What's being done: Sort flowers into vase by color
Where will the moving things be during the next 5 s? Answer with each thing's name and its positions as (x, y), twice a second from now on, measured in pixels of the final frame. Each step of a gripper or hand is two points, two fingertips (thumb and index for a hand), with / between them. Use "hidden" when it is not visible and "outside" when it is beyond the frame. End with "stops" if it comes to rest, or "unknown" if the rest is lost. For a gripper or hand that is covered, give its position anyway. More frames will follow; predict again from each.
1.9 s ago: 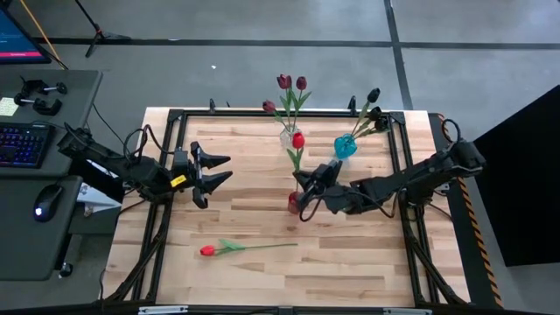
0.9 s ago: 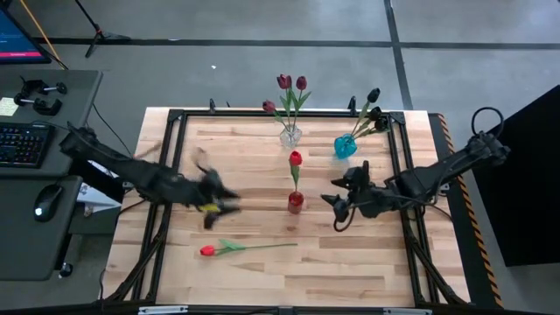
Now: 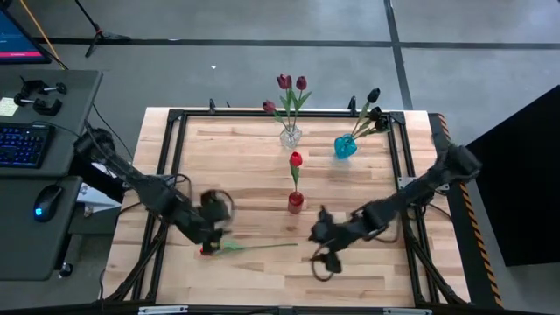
red tulip: (241, 248) (241, 248) (241, 248) (241, 246) (255, 237) (276, 209) (299, 176) (298, 163) (290, 155) (287, 160) (284, 169)
robot's left gripper: (230, 220)/(232, 233) (229, 189)/(234, 201) (230, 189)/(234, 202) (231, 192)/(234, 205) (209, 159)/(212, 171) (206, 157)/(209, 170) (206, 147)/(212, 157) (217, 156)/(225, 165) stops
robot's right gripper: (312, 258)/(311, 240) (266, 262)/(264, 244) (240, 259)/(241, 242) (249, 245)/(249, 244) (258, 235)/(258, 235) (288, 235)/(288, 235) (307, 186)/(307, 186) (299, 162)/(299, 162) (291, 164)/(291, 164) (288, 167)/(288, 167) (289, 172)/(291, 168)

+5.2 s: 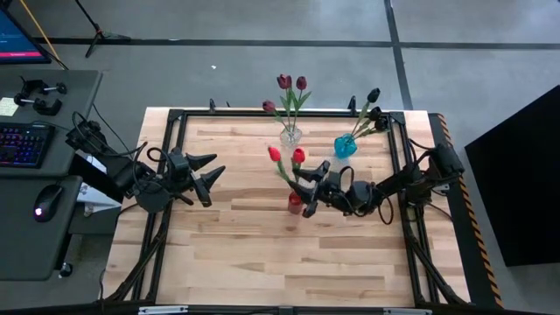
red tulip: (297, 172) (296, 174) (296, 174) (296, 174) (291, 171) (285, 167) (285, 166) (282, 161) (277, 154) (272, 147) (261, 137)
red tulip: (283, 172) (287, 180) (287, 181) (287, 181) (282, 178) (278, 175) (276, 171) (272, 165) (268, 159) (264, 153) (254, 144)
red glass vase: (296, 203) (296, 203) (296, 203) (296, 203) (292, 200) (288, 197) (284, 195) (281, 190) (278, 184) (275, 178) (267, 168)
robot's left gripper: (217, 155)/(225, 166) (218, 156)/(225, 166) (218, 156)/(225, 167) (218, 156)/(225, 167) (215, 157)/(223, 167) (223, 174)/(230, 184) (241, 212)/(245, 220) (248, 227)/(251, 234) (249, 228)/(251, 236) (250, 223)/(253, 231) (251, 221)/(254, 229)
robot's right gripper: (289, 180)/(292, 171) (291, 203)/(293, 190) (303, 234)/(305, 227) (302, 213)/(302, 213) (299, 205)/(299, 205) (295, 199)/(295, 199) (289, 203)/(289, 203) (275, 214)/(275, 214) (284, 204)/(284, 204) (281, 188)/(281, 188) (274, 168)/(274, 168)

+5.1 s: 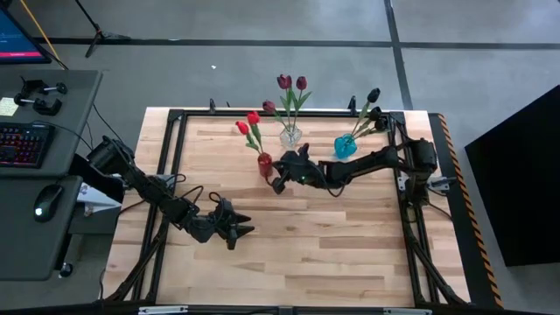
red tulip: (258, 135) (249, 128) (251, 129) (248, 124) stops
red tulip: (252, 143) (242, 137) (242, 129) (239, 125) stops
red glass vase: (265, 165) (255, 161) (249, 160) (248, 156) stops
robot's left gripper: (251, 221)/(254, 229) (251, 223)/(253, 231) (251, 226)/(253, 234) (251, 224)/(253, 233) (254, 190)/(255, 202) (236, 177)/(236, 178) (234, 177)/(234, 178) (234, 178)/(234, 179) (234, 179)/(234, 179) (226, 173)/(226, 173) (210, 160)/(210, 160)
robot's right gripper: (272, 165)/(272, 165) (261, 166)/(261, 166) (254, 168)/(254, 168) (254, 155)/(254, 155) (260, 162)/(260, 162) (304, 167)/(304, 167) (337, 200)/(337, 200) (343, 183)/(343, 183) (345, 191)/(345, 191) (353, 187)/(353, 187) (352, 187)/(352, 187)

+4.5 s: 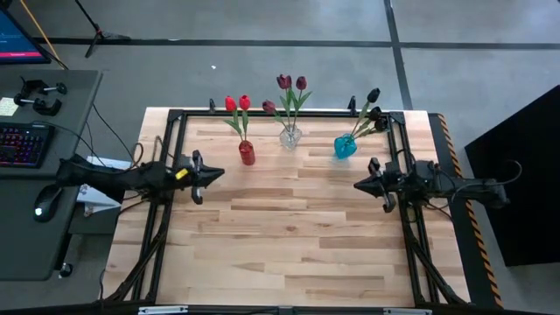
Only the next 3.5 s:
human hand: outside outside outside outside outside (3, 229)/(17, 227) (11, 220)/(26, 215) (24, 205)/(39, 193)
robot's left gripper: (226, 173)/(226, 173) (210, 160)/(210, 160) (220, 173)/(220, 174) (219, 167)/(219, 167) stops

